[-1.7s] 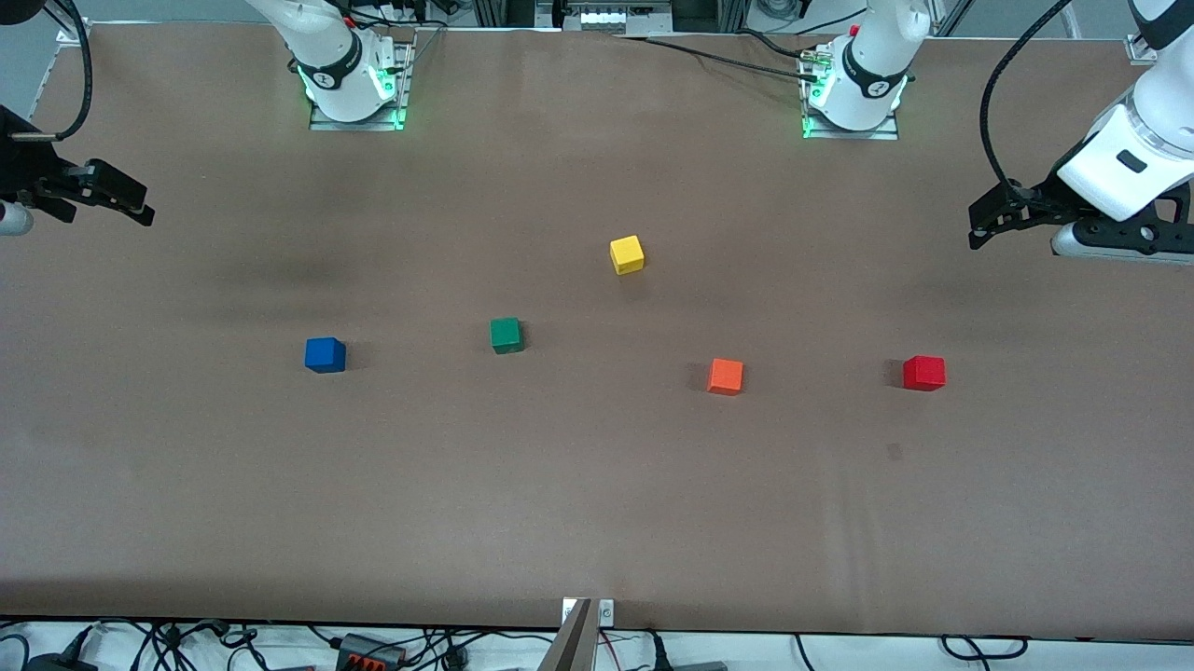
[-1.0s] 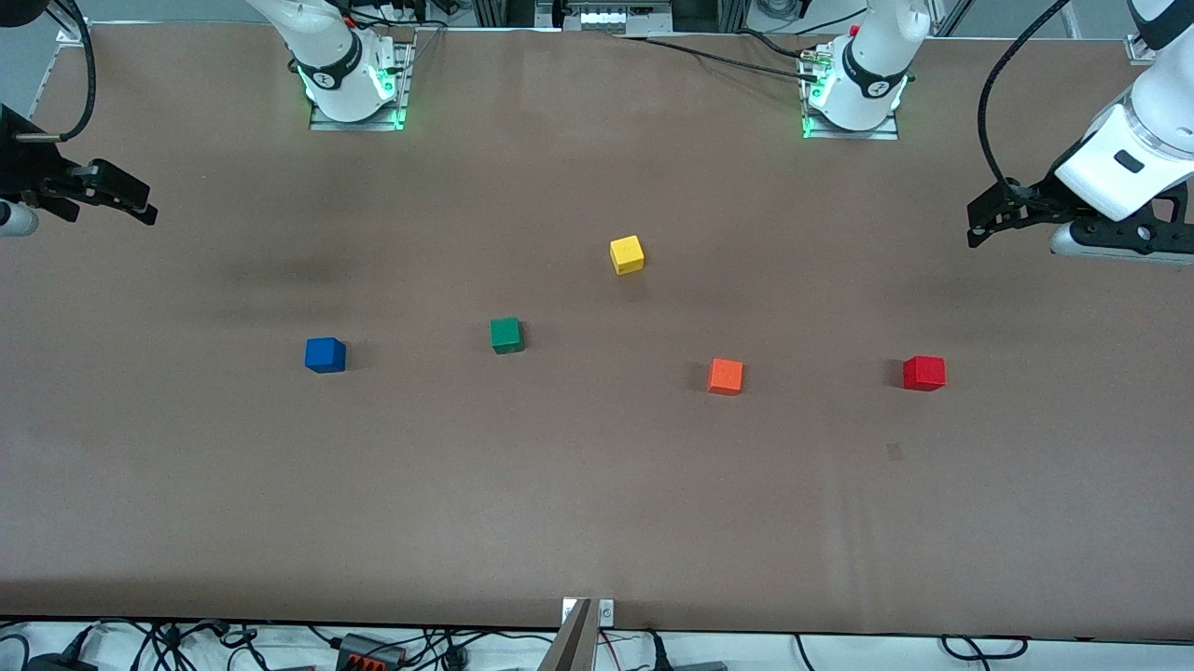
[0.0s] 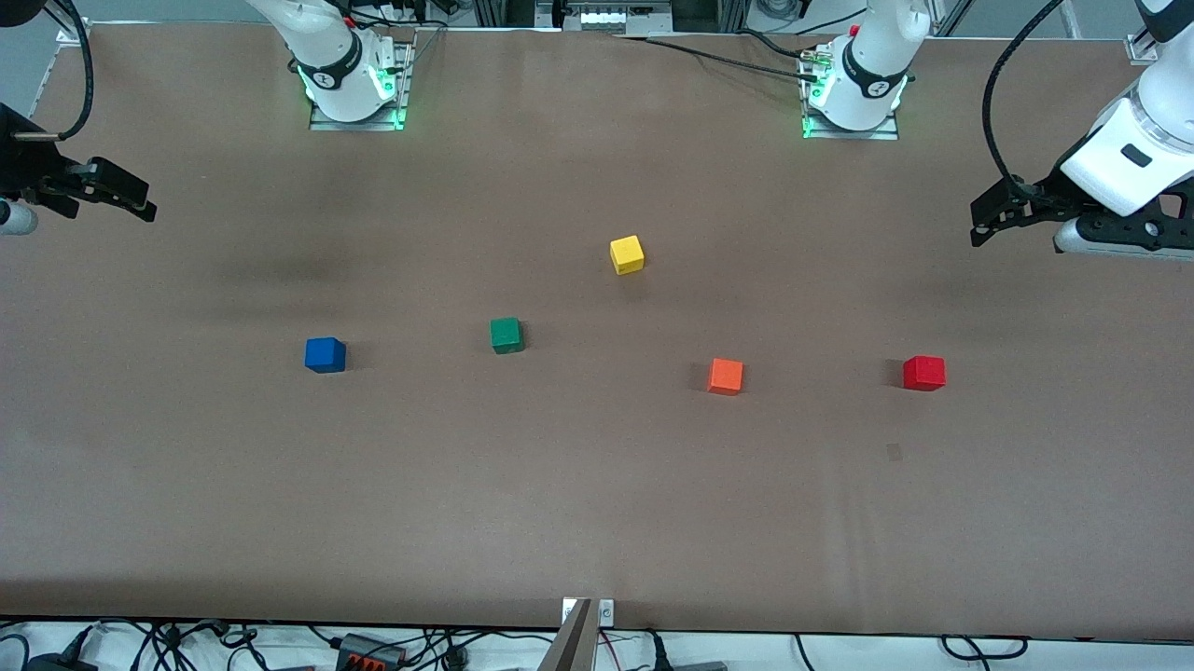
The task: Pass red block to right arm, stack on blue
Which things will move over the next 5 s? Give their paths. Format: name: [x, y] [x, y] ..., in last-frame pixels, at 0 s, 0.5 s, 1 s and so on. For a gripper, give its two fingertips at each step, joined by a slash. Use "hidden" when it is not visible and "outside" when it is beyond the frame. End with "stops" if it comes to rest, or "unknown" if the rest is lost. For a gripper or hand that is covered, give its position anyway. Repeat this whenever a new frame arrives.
red block: [923, 373] [923, 373] [923, 373] [923, 373] [923, 373] [923, 373] [925, 371] [917, 366] [862, 355] [767, 334] [658, 314]
robot's left gripper: [975, 240]/[1050, 247] [951, 221]/[1022, 227] [940, 279]/[1001, 281] [920, 350]/[975, 355] [915, 369]/[966, 374] [905, 371]/[952, 378] [906, 370]/[935, 377] [914, 361]/[943, 376] [855, 339]/[877, 366] [759, 315]/[767, 352] [642, 303]/[646, 344]
robot's right gripper: [79, 212]/[150, 216] [79, 212]/[150, 216] [80, 213]/[151, 216] [85, 217]/[156, 220] [107, 227]/[176, 228] [203, 250]/[262, 244] [312, 271]/[352, 264] [400, 289]/[420, 288] [435, 316]/[437, 310] [453, 314]/[443, 307] [474, 313]/[456, 307]

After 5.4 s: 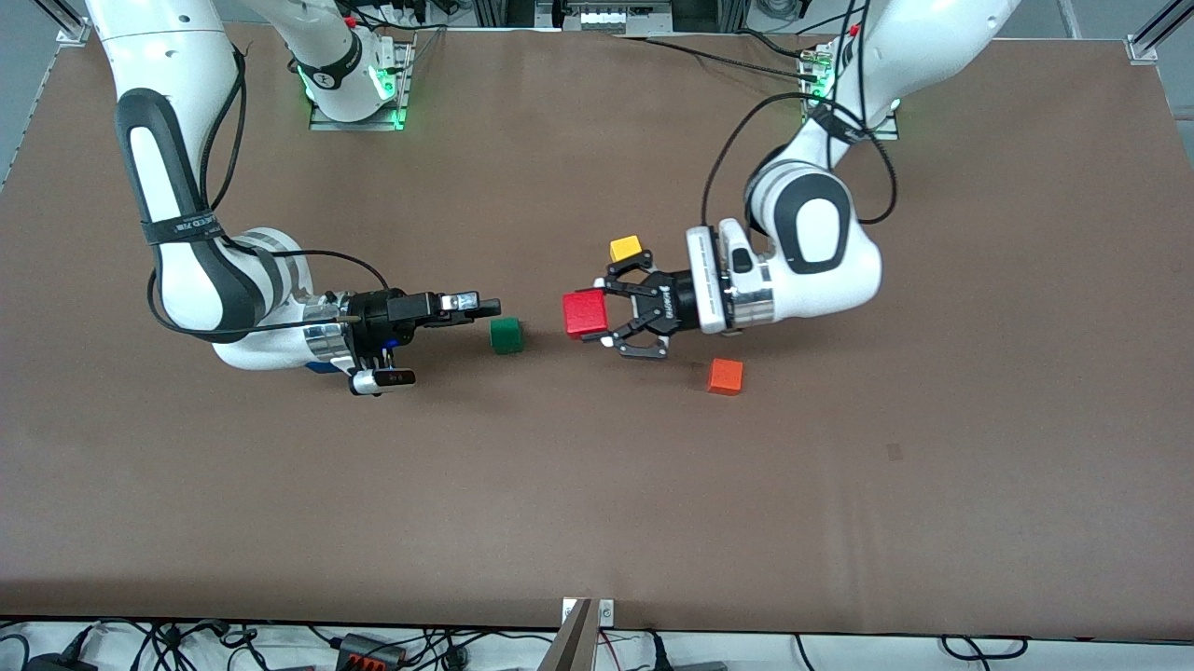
red block: [586, 311] [550, 292] [542, 286] [542, 286] [543, 288] [540, 290] [529, 293] [518, 297] [449, 316] [357, 332] [311, 338]
robot's left gripper: [576, 299]/[581, 337] [539, 278]/[544, 315] [534, 274]/[538, 312] [534, 274]/[539, 312] [535, 276]/[540, 313] [535, 276]/[540, 314] [538, 269]/[544, 321] [545, 263]/[553, 329] [601, 264]/[604, 330] [646, 254]/[647, 317] [725, 263]/[739, 319]
robot's right gripper: [499, 305]/[480, 299] [528, 314]/[515, 309] [542, 307]/[540, 303] [536, 296]/[538, 294] [542, 289]/[545, 287] [549, 288]/[551, 285] [550, 288]/[552, 285] [531, 291]/[539, 285] [444, 318]/[463, 308] [334, 332]/[363, 320] [276, 334]/[308, 328]

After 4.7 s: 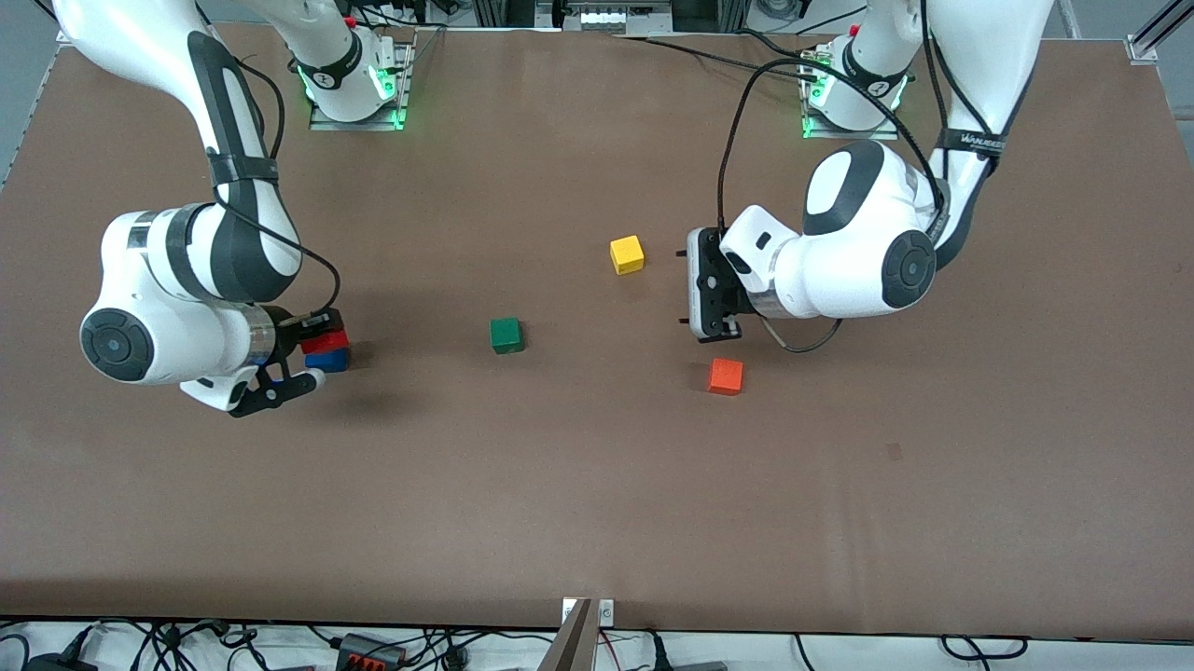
red block: [325, 335] [300, 339] [308, 345] [308, 343] stops
robot's left gripper: [684, 257]/[687, 317] [751, 267]/[780, 317] [829, 274]/[887, 302] [959, 289]/[1034, 301] [1004, 250]/[1081, 256] [999, 247]/[1075, 252] [994, 248]/[1070, 253] stops
robot's right gripper: [303, 335]/[333, 324] [279, 336]/[312, 332] [291, 341]/[322, 342] [289, 340]/[320, 341] [293, 341]/[323, 342] [293, 340]/[323, 341] [293, 338]/[323, 339] [294, 337]/[325, 339] [295, 338]/[325, 339] [286, 339]/[335, 342] [259, 336]/[314, 341]

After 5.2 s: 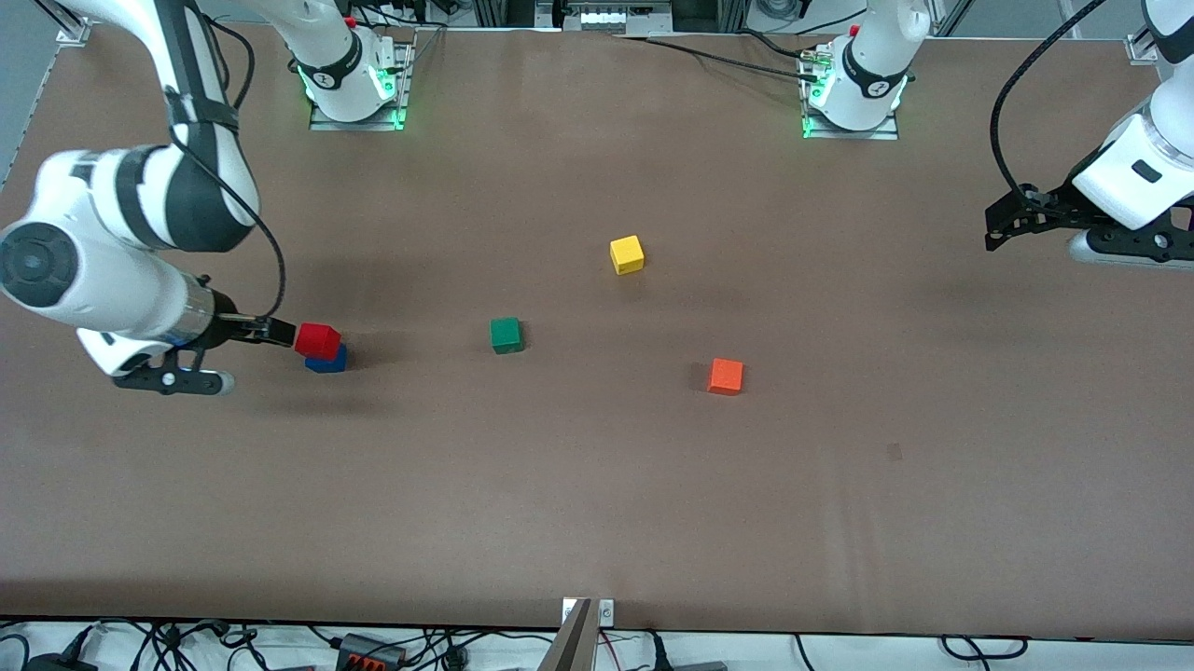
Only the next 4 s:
robot's right gripper: [225, 334]/[285, 340] [149, 326]/[217, 334] [83, 306]/[156, 315] [31, 284]/[108, 287] [63, 262]/[136, 264] [77, 242]/[148, 244] stops

